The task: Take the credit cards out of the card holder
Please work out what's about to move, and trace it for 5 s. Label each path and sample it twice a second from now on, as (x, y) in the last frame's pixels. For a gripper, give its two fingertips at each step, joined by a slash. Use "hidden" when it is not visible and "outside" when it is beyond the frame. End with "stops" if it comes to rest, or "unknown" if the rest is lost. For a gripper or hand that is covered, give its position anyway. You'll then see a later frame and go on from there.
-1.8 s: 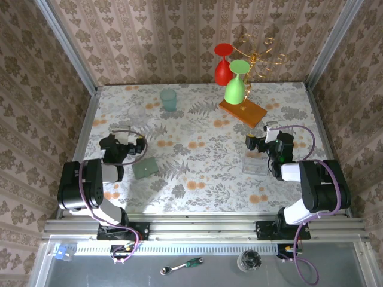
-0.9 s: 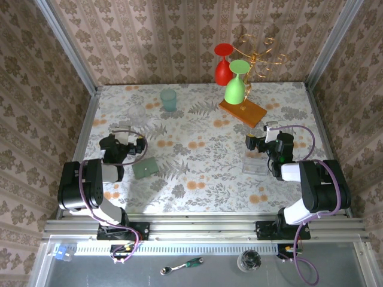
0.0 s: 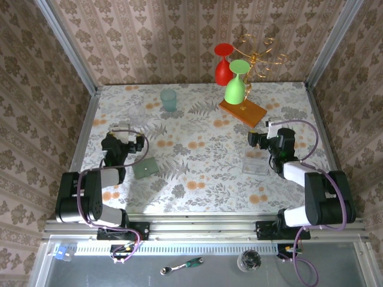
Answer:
clear plastic tray: (256, 163) (256, 163) (256, 163) (256, 163) (256, 163) (256, 162) (257, 160) (244, 152) (200, 135) stops
robot's left gripper: (119, 131)/(139, 133) (121, 127)/(143, 128) (132, 124)/(152, 122) (141, 136)/(159, 133) (130, 133)/(150, 132) (127, 132)/(147, 132) (126, 132)/(147, 132) (126, 132)/(147, 132) (124, 132)/(145, 131) stops
robot's right gripper: (252, 131)/(272, 129) (263, 136)/(281, 139) (268, 145)/(279, 148) (267, 153)/(274, 154) (269, 155)/(274, 156) (267, 155)/(271, 156) (268, 155)/(270, 155) (254, 145)/(256, 145) (212, 128)/(213, 128) (209, 125)/(209, 125) (211, 123)/(212, 123)

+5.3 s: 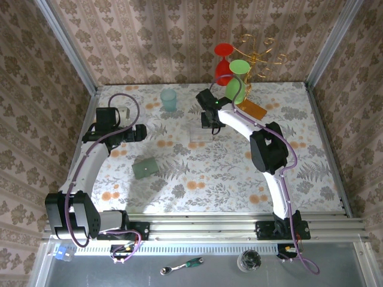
green card holder: (145, 168) (145, 168) (145, 168) (145, 168) (145, 168) (146, 168) (150, 169) (153, 170) (156, 170) (158, 169) (170, 168)
robot's left gripper: (122, 132)/(143, 131) (122, 132)/(143, 131) (122, 132)/(142, 131) (123, 133)/(143, 132) (140, 148)/(158, 143) (140, 155)/(159, 151) (139, 165)/(158, 161) (145, 173)/(165, 170) (144, 172)/(164, 170) (150, 170)/(167, 170) (167, 167)/(183, 166)
robot's right gripper: (212, 124)/(213, 124) (211, 124)/(213, 124) (210, 124)/(212, 124) (209, 124)/(213, 123) (209, 118)/(216, 118) (209, 125)/(217, 126) (209, 124)/(217, 125) (208, 126)/(217, 126) (208, 127)/(217, 127) (209, 128)/(218, 129) (216, 128)/(225, 128)

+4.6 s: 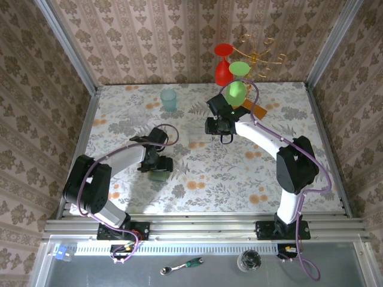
green card holder: (159, 169) (173, 168) (187, 166) (198, 164) stops
robot's left gripper: (152, 170)/(168, 169) (173, 166)/(189, 166) (187, 163)/(205, 163) (189, 166)/(207, 166) (179, 163)/(194, 160) (170, 161)/(180, 157) (171, 160)/(175, 158) (173, 155)/(173, 154) (175, 155)/(175, 155) (176, 157)/(176, 156) (184, 156)/(184, 156)
robot's right gripper: (209, 129)/(218, 129) (218, 127)/(227, 128) (226, 129)/(235, 130) (226, 132)/(235, 133) (213, 144)/(221, 144) (198, 158)/(206, 157) (196, 161)/(204, 160) (195, 162)/(203, 161) (197, 165)/(204, 163) (198, 165)/(202, 164) (200, 164)/(201, 164)

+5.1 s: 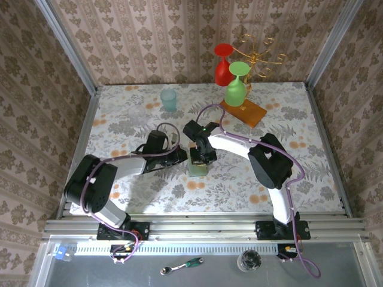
robot's left gripper: (188, 157)/(188, 157) (193, 163)/(193, 162) (192, 164)/(193, 163) (193, 164)/(193, 164) (193, 163)/(193, 163) (193, 163)/(194, 162) (191, 162)/(193, 162) (188, 164)/(189, 163) (184, 167)/(185, 167) (183, 167)/(185, 167) (181, 160)/(182, 160)
robot's right gripper: (200, 164)/(200, 164) (199, 163)/(199, 163) (201, 162)/(201, 162) (208, 161)/(209, 161) (212, 160)/(213, 160) (209, 161)/(214, 161) (206, 163)/(209, 164) (204, 163)/(207, 164) (203, 163)/(205, 163) (203, 164)/(204, 164) (207, 160)/(207, 160)

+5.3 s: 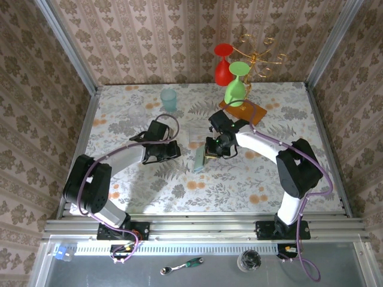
robot's left gripper: (178, 154)/(179, 154) (177, 157)/(178, 157) (179, 163)/(179, 163) (181, 162)/(181, 162) (184, 161)/(184, 160) (182, 163)/(182, 163) (180, 164)/(181, 164) stops
robot's right gripper: (207, 155)/(208, 156) (196, 152)/(197, 152) (206, 154)/(207, 154) (215, 157)/(216, 157) (217, 159)/(218, 159) (216, 160)/(217, 160) (216, 162)/(217, 161) (217, 160)/(218, 160) (220, 160)/(224, 159) (225, 160)/(231, 159) (225, 161)/(232, 159)

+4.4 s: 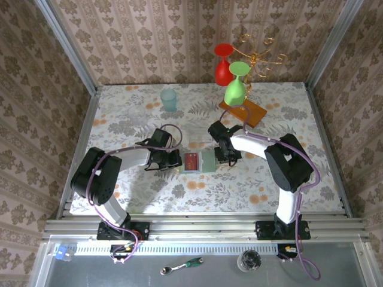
robot's left gripper: (180, 165)/(180, 165) (179, 165)/(180, 165) (179, 159)/(180, 159) (186, 159)/(186, 159) (185, 163)/(185, 162) (185, 163)/(185, 163) (185, 163)/(185, 163) (185, 163)/(185, 163) (184, 163)/(185, 163) (184, 163)/(184, 163) (187, 160)/(187, 160)
robot's right gripper: (225, 160)/(230, 159) (225, 160)/(231, 159) (224, 156)/(231, 155) (215, 151)/(223, 150) (200, 154)/(207, 154) (194, 158)/(199, 159) (194, 160)/(197, 161) (194, 160)/(198, 162) (197, 160)/(201, 161) (198, 156)/(202, 157) (201, 159)/(205, 160)

